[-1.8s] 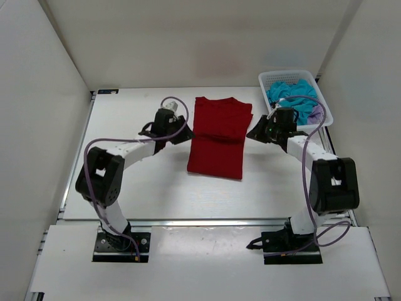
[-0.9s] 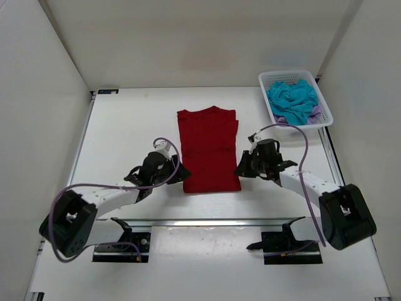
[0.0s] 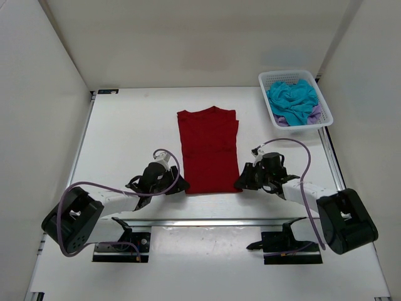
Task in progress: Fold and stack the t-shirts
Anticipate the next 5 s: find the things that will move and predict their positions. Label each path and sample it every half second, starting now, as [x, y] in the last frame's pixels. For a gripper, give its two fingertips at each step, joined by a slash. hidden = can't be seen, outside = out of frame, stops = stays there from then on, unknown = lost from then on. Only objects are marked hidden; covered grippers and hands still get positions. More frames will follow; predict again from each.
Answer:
red t-shirt: [210, 150] [210, 150] [210, 153] [206, 166] [205, 145] [205, 135] [205, 134] [203, 134] [203, 136] [205, 137] [164, 130]
robot's left gripper: [181, 186]/[189, 185] [181, 186]/[188, 185] [189, 189]/[189, 189] [179, 200]/[179, 200] [182, 132]/[182, 132] [170, 119]/[177, 115] [188, 150]/[193, 148] [181, 155]/[187, 152] [165, 150]/[177, 144] [183, 139]/[185, 138] [143, 129]/[143, 129]
robot's right gripper: [234, 184]/[237, 185] [237, 186]/[244, 187] [238, 190]/[239, 191] [237, 203]/[239, 203] [236, 128]/[237, 128] [231, 113]/[236, 115] [223, 152]/[224, 153] [227, 155]/[228, 156] [223, 150]/[224, 150] [224, 145]/[232, 146] [221, 162]/[228, 163]

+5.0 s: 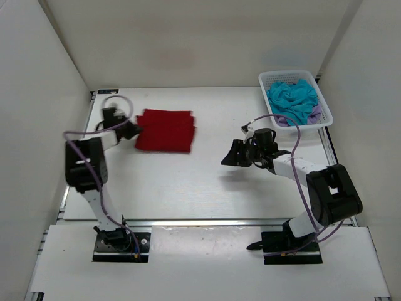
red t-shirt: [165, 130] [122, 119] [109, 113] stops
teal t-shirt: [292, 101] [292, 101] [292, 101] [292, 101] [292, 101] [291, 102] [290, 100] [283, 89] [237, 125] [214, 155] [212, 165]
robot's left gripper: [143, 129]/[143, 129] [113, 131]/[113, 131] [109, 127]/[110, 112] [143, 118]/[149, 112] [193, 177]/[201, 178] [193, 174]/[202, 176] [195, 178]/[203, 179] [193, 167]/[200, 167] [167, 150]/[174, 148] [176, 169]/[186, 169] [175, 183]/[184, 184]
robot's right gripper: [221, 162]/[228, 163] [216, 179]/[222, 178] [218, 180]/[226, 180] [228, 162]/[229, 162] [276, 113]/[285, 117] [289, 103]/[299, 106] [286, 102]/[288, 103] [290, 58]/[291, 59] [246, 43]/[247, 43] [228, 109]/[229, 110] [238, 110]/[239, 111]

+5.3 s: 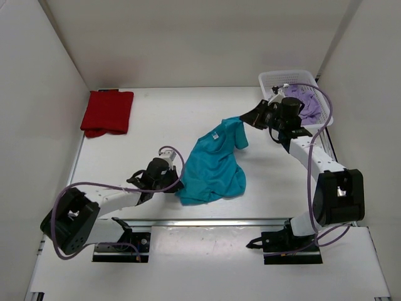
teal t-shirt: [212, 165] [179, 146] [151, 129] [180, 152] [194, 164] [194, 163] [193, 163] [193, 163] [194, 163] [196, 164] [197, 166]
robot's left gripper: [183, 185]/[183, 185] [155, 126]/[155, 126] [123, 47]/[123, 47] [193, 65]/[194, 65] [166, 139]/[182, 140] [167, 162]/[174, 162] [182, 118]/[189, 116] [140, 153]/[156, 146] [144, 161]/[150, 158] [149, 141]/[149, 141] [124, 111]/[124, 111]
robot's right gripper: [240, 117]/[241, 117] [227, 141]/[228, 141] [187, 155]/[188, 154] [237, 161]/[238, 161] [242, 166]/[250, 168] [246, 178]/[254, 180] [241, 167]/[251, 171] [244, 143]/[258, 146] [241, 138]/[250, 140] [236, 133]/[238, 133] [234, 140]/[236, 139]

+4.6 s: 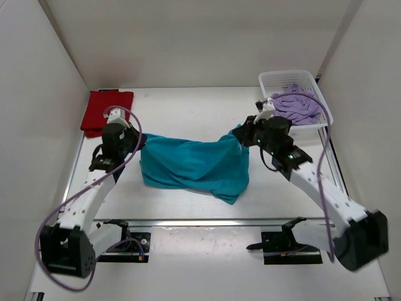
teal t-shirt: [197, 164] [197, 167] [197, 170] [199, 152] [201, 133] [202, 128] [202, 128] [202, 128] [202, 127] [204, 127] [211, 128]
robot's left gripper: [145, 135]/[145, 135] [119, 107]/[119, 107] [141, 135]/[141, 135] [141, 124]/[158, 118] [148, 176]/[157, 172] [154, 181]/[158, 173] [158, 178]/[160, 174] [154, 168]/[154, 168] [161, 159]/[161, 159] [159, 164]/[159, 164] [162, 155]/[162, 155]
robot's right gripper: [234, 131]/[235, 130] [238, 131]/[240, 130] [251, 119]/[253, 119] [238, 82]/[247, 83] [235, 155]/[246, 155] [243, 174]/[252, 174] [240, 173]/[250, 174] [248, 172]/[258, 174] [262, 165]/[272, 169] [262, 157]/[267, 160] [264, 155]/[265, 155]

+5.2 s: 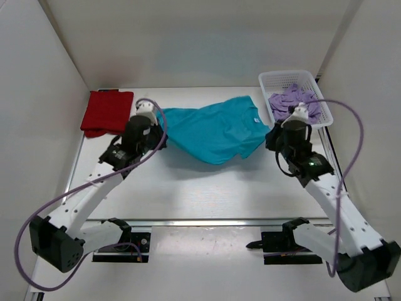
teal t-shirt: [214, 129] [216, 129] [203, 150] [196, 86] [197, 112] [197, 139] [197, 148] [196, 144] stops
robot's left gripper: [166, 136]/[166, 136] [118, 75]/[118, 75] [139, 90]/[139, 90] [112, 46]/[112, 46] [123, 102]/[123, 102] [131, 165]/[131, 165] [130, 170]/[130, 170] [128, 160]/[128, 160] [120, 159]/[131, 151] [157, 163]/[164, 159] [155, 167]/[162, 164]
robot's right gripper: [266, 135]/[268, 136] [300, 64]/[302, 65] [255, 61]/[256, 61] [275, 12]/[277, 12] [265, 104]/[266, 104] [263, 173]/[265, 173] [261, 172]/[262, 172] [251, 141]/[252, 141] [247, 134]/[252, 135] [254, 159]/[261, 162] [256, 168]/[257, 169]

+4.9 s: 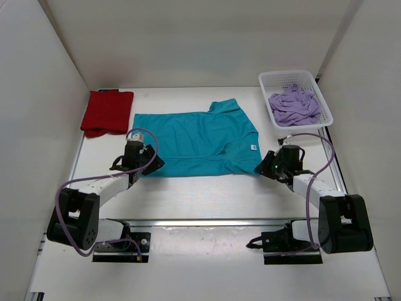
robot's left gripper: [156, 166]/[163, 162] [150, 170]/[157, 166] [148, 170]/[155, 166] [161, 164]/[169, 162] [175, 170]/[183, 168] [173, 172]/[181, 169] [172, 173]/[180, 171] [172, 172]/[179, 170] stops
robot's right gripper: [255, 169]/[258, 170] [257, 157]/[258, 158] [258, 157]/[261, 158] [246, 140]/[249, 140] [221, 148]/[228, 148] [221, 148]/[225, 149] [219, 142]/[220, 142] [213, 142]/[221, 142] [222, 146]/[223, 146] [215, 146]/[216, 146] [212, 146]/[213, 146]

